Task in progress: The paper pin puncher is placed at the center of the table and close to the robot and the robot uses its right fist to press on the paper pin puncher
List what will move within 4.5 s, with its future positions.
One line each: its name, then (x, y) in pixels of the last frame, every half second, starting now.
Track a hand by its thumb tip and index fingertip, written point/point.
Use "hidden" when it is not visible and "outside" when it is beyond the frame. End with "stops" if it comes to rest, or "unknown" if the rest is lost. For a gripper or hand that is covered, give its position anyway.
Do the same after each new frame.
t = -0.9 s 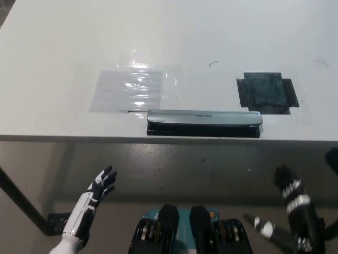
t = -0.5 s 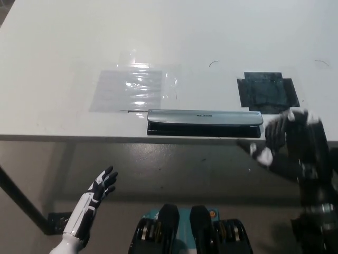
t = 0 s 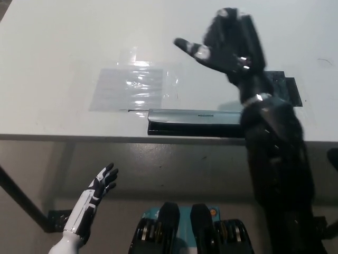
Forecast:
left robot hand: (105, 168)/(112, 164) (105, 168)/(112, 163) (105, 168)/(112, 163) (104, 171)/(111, 166) (103, 181)/(110, 176) (102, 184)/(110, 179) (103, 180)/(110, 176) (104, 165)/(112, 161) (104, 157)/(112, 152) (104, 157)/(112, 152)
right robot hand: (175, 41)/(206, 43) (156, 63)/(175, 62) (163, 83)/(183, 85) (163, 100)/(182, 101) (159, 106)/(180, 107) (173, 98)/(197, 102) (214, 99)/(238, 101) (250, 172)/(269, 167) (244, 233)/(263, 190) (240, 231)/(266, 178)

